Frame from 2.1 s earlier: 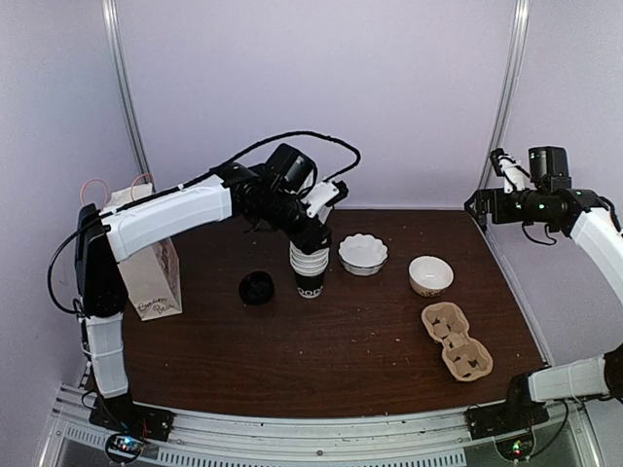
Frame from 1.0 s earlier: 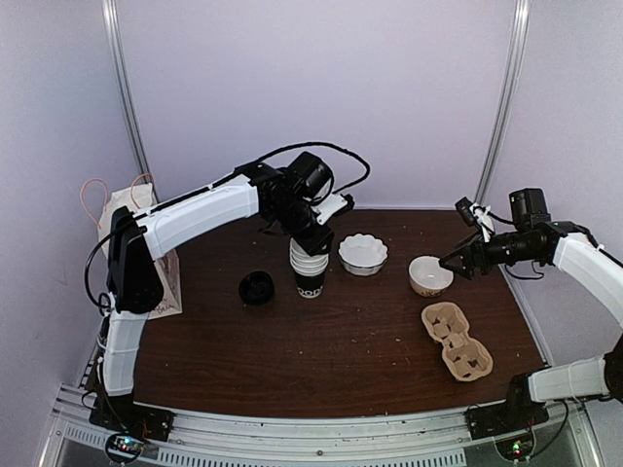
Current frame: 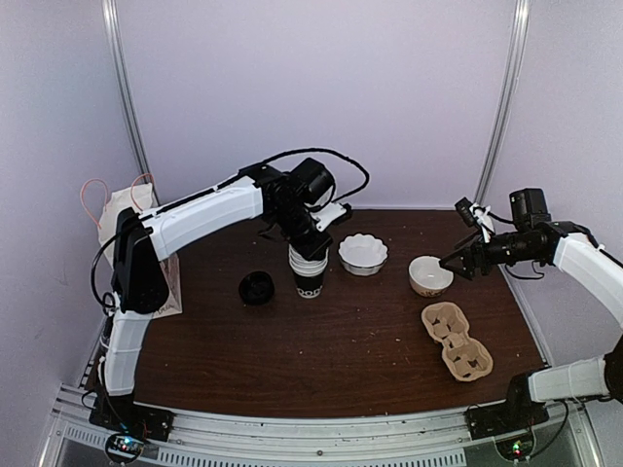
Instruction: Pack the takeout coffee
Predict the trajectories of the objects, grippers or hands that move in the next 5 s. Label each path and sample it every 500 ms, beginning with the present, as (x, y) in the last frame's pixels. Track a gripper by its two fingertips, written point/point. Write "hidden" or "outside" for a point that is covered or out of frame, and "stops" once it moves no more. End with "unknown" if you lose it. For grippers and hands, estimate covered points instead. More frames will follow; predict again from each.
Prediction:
black paper coffee cup: (309, 260) (308, 255) (312, 254) (313, 245) (306, 220) (299, 284) (309, 320) (322, 331) (325, 339) stops
stack of paper cups: (309, 269) (310, 267) (315, 269) (320, 274) (322, 274) (323, 274) (323, 274) hidden (323, 274) hidden (323, 274)
robot's left gripper: (321, 257)/(323, 259) (322, 251)/(322, 252) (325, 250)/(325, 250) (328, 249)/(328, 249) (314, 210)/(315, 211) (310, 300)/(310, 301) (317, 322)/(317, 323) (330, 334)/(330, 334) (333, 342)/(334, 345) (332, 323)/(337, 346) (266, 244)/(283, 261)
robot's right gripper: (440, 263)/(454, 249) (434, 259)/(448, 250) (369, 249)/(381, 249) (352, 245)/(364, 252) (377, 222)/(387, 224) (430, 239)/(441, 228) (432, 269)/(444, 256) stops

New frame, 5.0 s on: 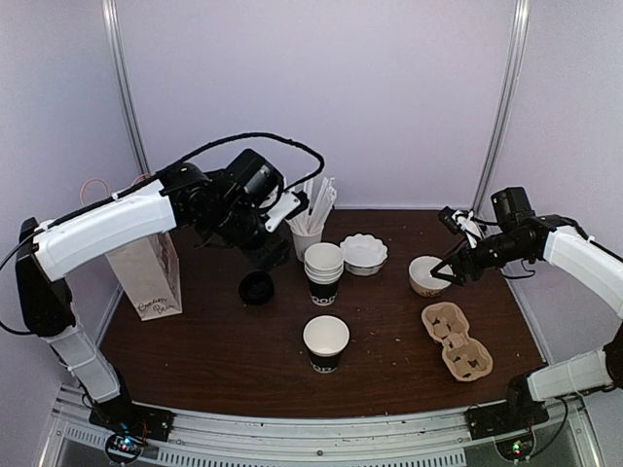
black plastic lid: (256, 286) (256, 286) (256, 286) (256, 286) (256, 275) (261, 224) (299, 172) (310, 169) stops
robot's left gripper: (269, 243)/(287, 260) (261, 279)/(279, 290) (263, 283)/(275, 289) (265, 289)/(272, 292) (267, 286)/(269, 287) (273, 219)/(275, 220) (303, 177)/(303, 177) (313, 174)/(313, 175) stops
robot's right gripper: (432, 273)/(445, 259) (433, 274)/(446, 259) (433, 275)/(446, 260) (432, 276)/(445, 262) (432, 277)/(445, 262) (426, 233)/(438, 222) (358, 184)/(359, 198) (329, 154)/(320, 181) (319, 159)/(309, 187) (321, 153)/(309, 182) (323, 149)/(310, 178)

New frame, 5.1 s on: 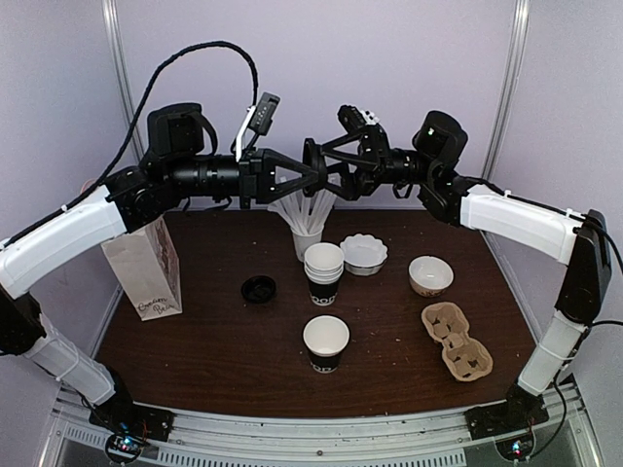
black plastic lid: (313, 167) (312, 169) (313, 174) (320, 176) (336, 194) (350, 260) (340, 322) (328, 329) stops
robot's left gripper: (315, 175)/(316, 176) (315, 177)/(315, 177) (317, 182)/(318, 183) (318, 179)/(320, 186) (267, 209)/(279, 226) (236, 227)/(256, 242) (215, 237)/(238, 245) (212, 237)/(235, 245) (213, 238)/(236, 247) (249, 257)/(268, 262) (289, 294)/(306, 297)
robot's right gripper: (324, 148)/(311, 177) (323, 157)/(313, 181) (324, 157)/(313, 184) (323, 160)/(314, 180) (336, 189)/(341, 188) (353, 270)/(353, 239) (342, 334)/(332, 300) (333, 342)/(323, 308) (332, 343)/(321, 307) (373, 272)/(374, 234) (362, 312)/(372, 297)

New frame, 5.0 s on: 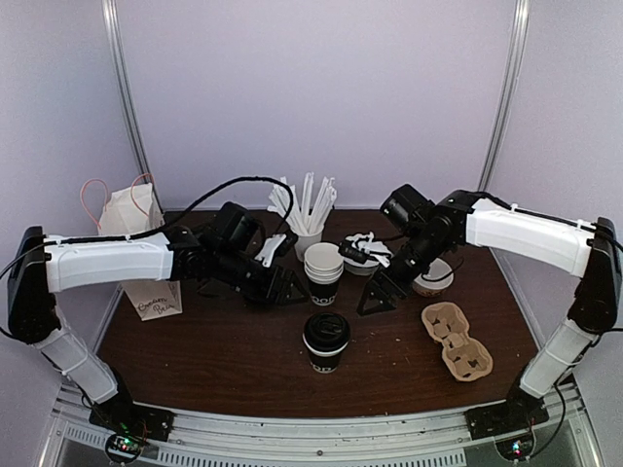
robot's left gripper: (290, 295)/(307, 298) (301, 306)/(317, 309) (303, 315)/(318, 318) (302, 317)/(316, 319) (304, 321)/(318, 325) (304, 325)/(318, 330) (304, 326)/(318, 330) (302, 321)/(318, 326) (306, 320)/(322, 324) stops
robot's right gripper: (360, 313)/(369, 298) (348, 316)/(355, 309) (346, 318)/(353, 312) (343, 326)/(350, 319) (345, 328)/(353, 318) (354, 342)/(362, 332) (345, 334)/(353, 327) (344, 329)/(353, 321) (347, 331)/(357, 321) (344, 327)/(352, 323) (342, 322)/(349, 320)

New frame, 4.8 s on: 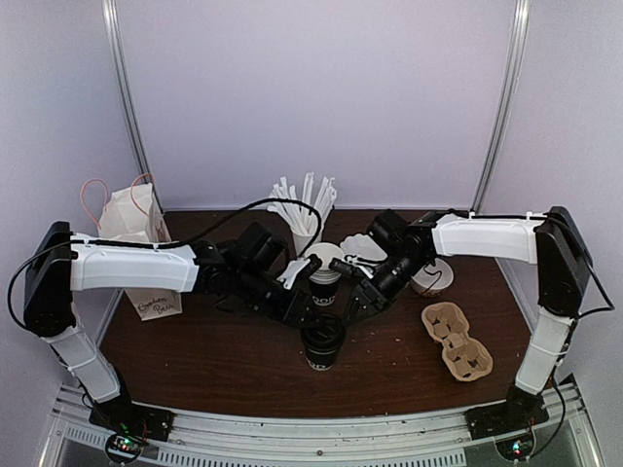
robot's left gripper: (310, 320)/(322, 324) (307, 312)/(323, 319) (302, 294)/(320, 324) (309, 301)/(325, 339) (316, 307)/(330, 341) (316, 302)/(330, 341) (316, 311)/(328, 348) (318, 314)/(329, 346) (317, 312)/(329, 347) (302, 291)/(323, 318) (303, 312)/(325, 324)
robot's right gripper: (343, 325)/(351, 322) (342, 321)/(350, 318) (365, 288)/(373, 278) (410, 248)/(421, 240) (411, 250)/(421, 242) (411, 248)/(421, 241) (411, 248)/(421, 241) (411, 249)/(422, 242) (411, 253)/(421, 247) (389, 277)/(396, 274) (353, 330)/(359, 328)

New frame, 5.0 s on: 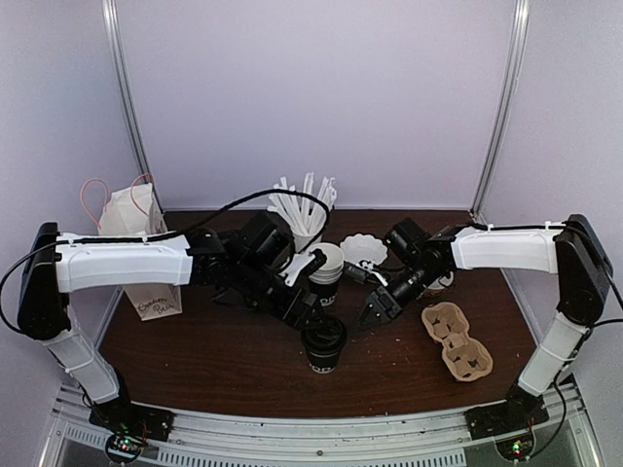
robot's left gripper: (303, 312)/(325, 324) (303, 316)/(322, 323) (292, 315)/(308, 316) (283, 313)/(297, 313) (290, 326)/(302, 324) (292, 329)/(303, 326) (295, 331)/(304, 328) (294, 330)/(302, 329) (290, 312)/(305, 314) (278, 321)/(302, 329) (273, 336)/(299, 344)
robot's right gripper: (353, 329)/(359, 328) (345, 328)/(351, 328) (343, 327)/(349, 327) (343, 327)/(349, 327) (342, 327)/(348, 327) (341, 327)/(347, 327) (341, 329)/(347, 329) (340, 329)/(347, 327) (343, 310)/(350, 306) (343, 312)/(349, 308) (332, 317)/(339, 315)

